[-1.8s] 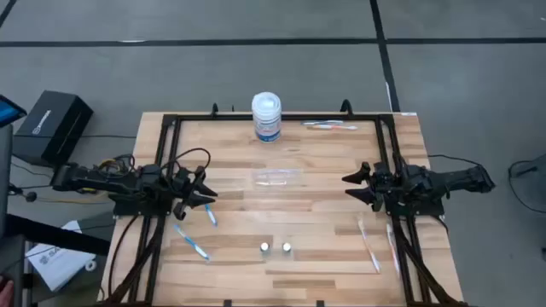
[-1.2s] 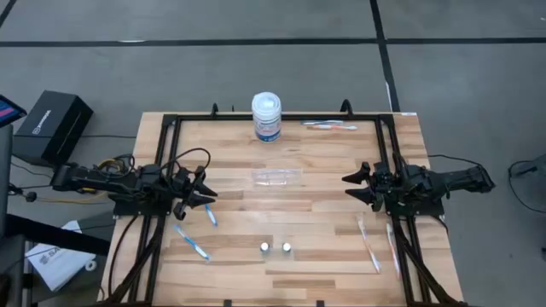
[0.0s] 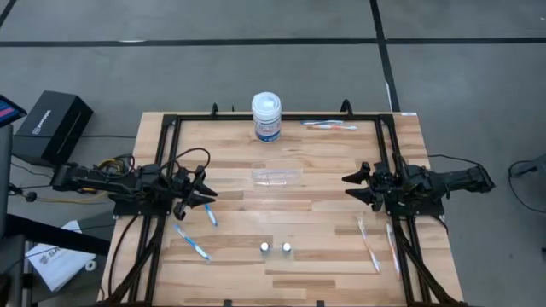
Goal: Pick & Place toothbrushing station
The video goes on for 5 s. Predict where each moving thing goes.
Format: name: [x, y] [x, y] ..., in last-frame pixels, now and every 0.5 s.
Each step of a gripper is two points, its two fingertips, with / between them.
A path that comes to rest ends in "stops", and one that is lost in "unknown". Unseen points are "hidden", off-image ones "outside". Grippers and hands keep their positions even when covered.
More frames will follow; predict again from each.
robot's left gripper: [217, 196]/[215, 201] [213, 190]/[210, 195] [186, 156]/[183, 159] [177, 153]/[173, 157] [247, 178]/[245, 182] [262, 176]/[260, 180] [252, 120]/[250, 124] [257, 181]/[257, 185] [263, 222]/[262, 226] [265, 227]/[264, 236] [262, 237]/[262, 246]
robot's right gripper: [345, 190]/[342, 179] [348, 176]/[346, 166] [385, 143]/[377, 136] [398, 134]/[388, 128] [394, 131]/[384, 126] [379, 120]/[375, 111] [365, 86]/[375, 73] [331, 141]/[334, 129] [330, 131]/[334, 120] [331, 117]/[334, 105] [334, 109]/[336, 96]

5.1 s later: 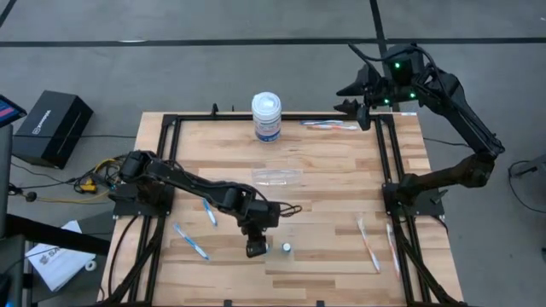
small teal bottle with white cap: [264, 248] hidden hidden hidden hidden hidden hidden [279, 206] [261, 163] [267, 166] [273, 162]
robot's left gripper: [261, 240]/[262, 248] [262, 240]/[266, 248] [263, 241]/[267, 249] [263, 242]/[267, 250] [263, 244]/[267, 251] [263, 245]/[267, 252] [261, 249]/[264, 253] [270, 218]/[273, 222] [249, 153]/[252, 156] [259, 166]/[261, 169] [268, 156]/[270, 160]
robot's right gripper: [333, 107]/[336, 95] [332, 101]/[335, 88] [332, 101]/[335, 88] [332, 101]/[335, 88] [332, 102]/[334, 89] [332, 103]/[334, 89] [332, 103]/[334, 89] [333, 87]/[336, 73] [349, 60]/[354, 47] [351, 56]/[357, 43] [351, 56]/[357, 43]

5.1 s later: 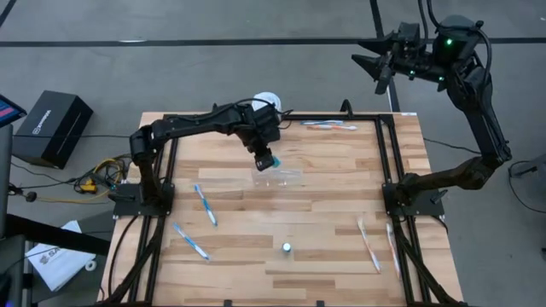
robot's left gripper: [268, 156]/[269, 160] [268, 159]/[269, 163] [271, 165]/[273, 168] [273, 164]/[274, 168] [270, 156]/[271, 161] [273, 157]/[273, 161] [274, 157]/[274, 162] [277, 157]/[277, 161] [278, 158]/[278, 164] [282, 156]/[282, 162] [288, 150]/[288, 157]
robot's right gripper: [351, 56]/[357, 43] [351, 56]/[357, 43] [351, 57]/[356, 44] [345, 54]/[350, 41] [344, 51]/[349, 38] stops

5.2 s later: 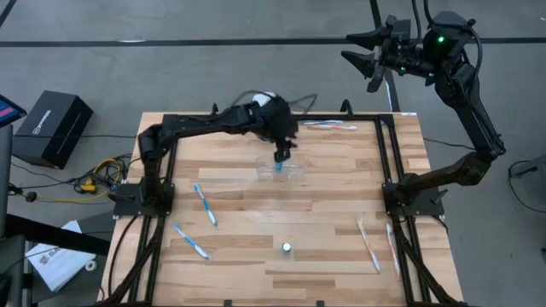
robot's left gripper: [296, 136]/[297, 144] [270, 78]/[272, 84] [211, 86]/[213, 93] [211, 102]/[211, 110] [223, 118]/[222, 127] [224, 120]/[223, 129] [221, 121]/[219, 129] stops
robot's right gripper: [341, 52]/[345, 38] [331, 81]/[331, 68] [311, 161]/[314, 149] [294, 216]/[301, 206] [283, 249]/[288, 235] [281, 250]/[287, 238] [279, 246]/[285, 234] [281, 251]/[287, 239] [283, 251]/[288, 239] [286, 255]/[291, 243] [283, 256]/[288, 244]

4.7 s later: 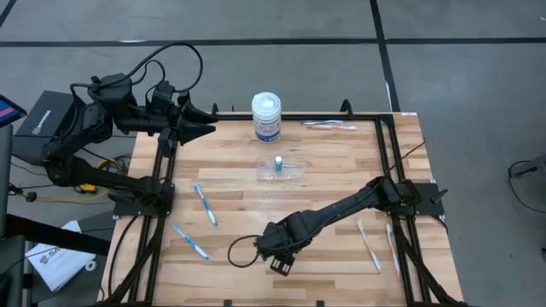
robot's right gripper: [285, 255]/[291, 243] [282, 255]/[288, 243] [284, 252]/[290, 240] [286, 254]/[291, 241] [285, 253]/[290, 241] [286, 248]/[288, 243] [285, 245]/[287, 240] [269, 222]/[272, 217] [282, 181]/[284, 176] [285, 160]/[288, 156] [287, 154]/[290, 151]

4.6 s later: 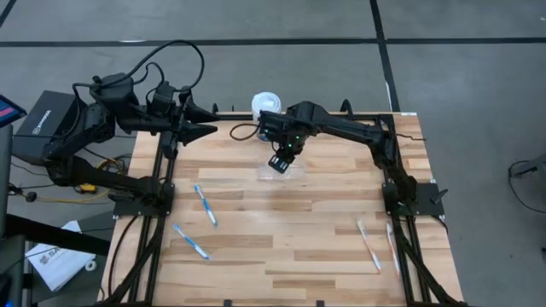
robot's right gripper: [286, 158]/[289, 154] [288, 156]/[290, 152] [288, 157]/[291, 154] [286, 155]/[289, 152] [285, 154]/[288, 151] [286, 163]/[289, 159] [282, 166]/[285, 162] [286, 171]/[289, 167] [285, 171]/[288, 168] [283, 176]/[290, 167] [283, 172]/[290, 163]

